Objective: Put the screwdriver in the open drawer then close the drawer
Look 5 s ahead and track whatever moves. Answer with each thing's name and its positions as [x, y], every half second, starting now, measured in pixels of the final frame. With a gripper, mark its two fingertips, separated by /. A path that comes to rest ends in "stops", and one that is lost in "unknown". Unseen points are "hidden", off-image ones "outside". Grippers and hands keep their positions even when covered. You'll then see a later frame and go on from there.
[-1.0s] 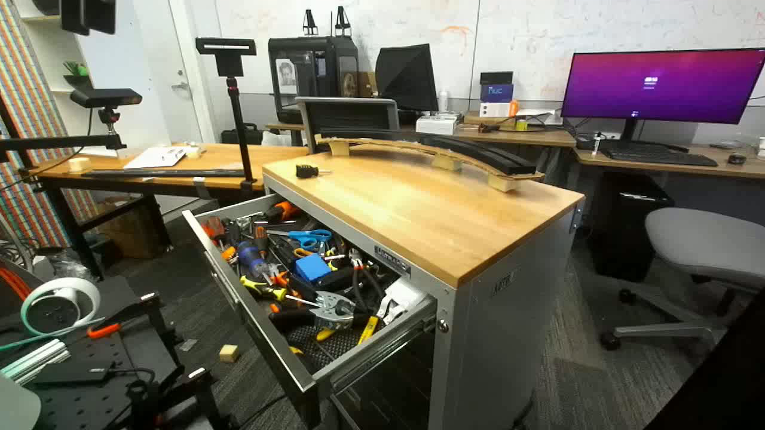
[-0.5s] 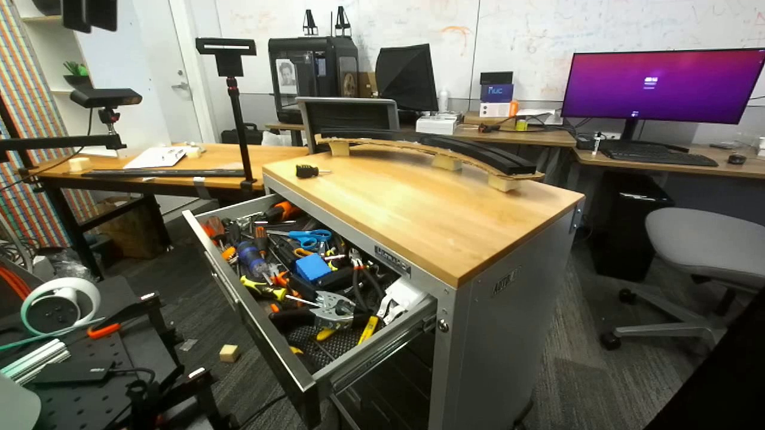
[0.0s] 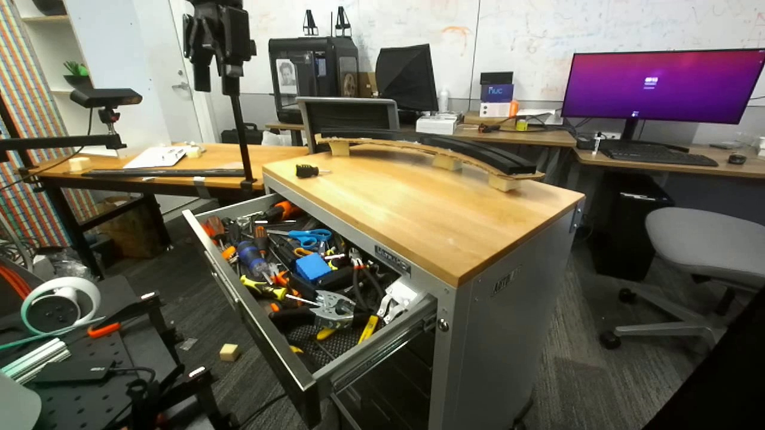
stubby black screwdriver: [310, 171] [310, 171] [310, 171] [310, 171] [312, 171] [308, 172] [295, 186] [281, 225] [278, 238] stops
gripper: [233, 97]/[206, 94] [272, 139]/[246, 136] [301, 157]/[276, 156] [316, 162]/[294, 163] [309, 178]/[297, 178] [308, 178]/[299, 178] [283, 181]/[272, 182] [272, 177]/[252, 179] [244, 189]/[205, 186] [179, 258]/[159, 245] [215, 275]/[212, 271]

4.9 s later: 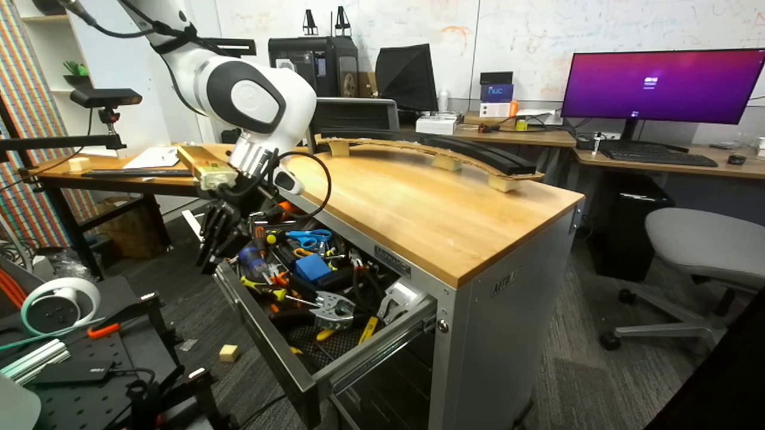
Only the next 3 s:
metal tool drawer: [299, 283] [301, 282] [313, 277] [330, 272] [346, 266] [357, 263] [357, 263]
gripper: [207, 275]/[200, 267] [216, 276]/[215, 275] [236, 275]/[234, 274] [294, 254]/[291, 255] [328, 243]/[326, 244] [334, 227]/[320, 231] [316, 157]/[282, 160]

